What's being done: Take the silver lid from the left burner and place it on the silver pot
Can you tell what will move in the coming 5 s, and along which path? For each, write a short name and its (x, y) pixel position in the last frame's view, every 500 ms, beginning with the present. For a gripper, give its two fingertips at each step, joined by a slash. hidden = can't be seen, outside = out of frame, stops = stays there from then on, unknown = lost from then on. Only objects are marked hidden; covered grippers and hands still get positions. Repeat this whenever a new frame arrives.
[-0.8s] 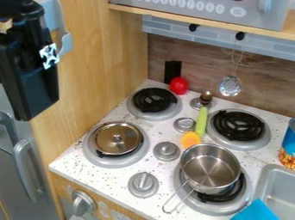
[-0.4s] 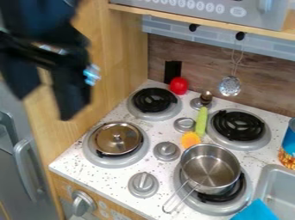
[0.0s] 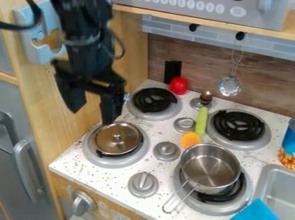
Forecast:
silver lid: (117, 138) (117, 138) (117, 138) (117, 138) (117, 138) (117, 138) (117, 138) (116, 138) (114, 137) (115, 135) (130, 128)
black robot gripper: (74, 113)/(107, 125) (82, 117)/(113, 125) (90, 121)/(119, 124) (95, 124)/(124, 127) (101, 128)/(129, 131) (98, 130)/(125, 134) (94, 132)/(121, 136) (96, 134)/(119, 137) (102, 136)/(118, 137) (109, 136)/(120, 136) (124, 128)/(135, 128)

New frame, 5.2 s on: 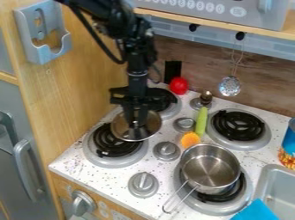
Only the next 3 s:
silver lid: (136, 125) (178, 135) (186, 155) (203, 161) (215, 162) stops
black robot gripper: (130, 125)/(141, 125) (171, 136)/(182, 137) (178, 155)/(190, 157) (194, 159)/(207, 163) (207, 159)/(220, 164) (204, 157)/(223, 165) (197, 155)/(226, 168)

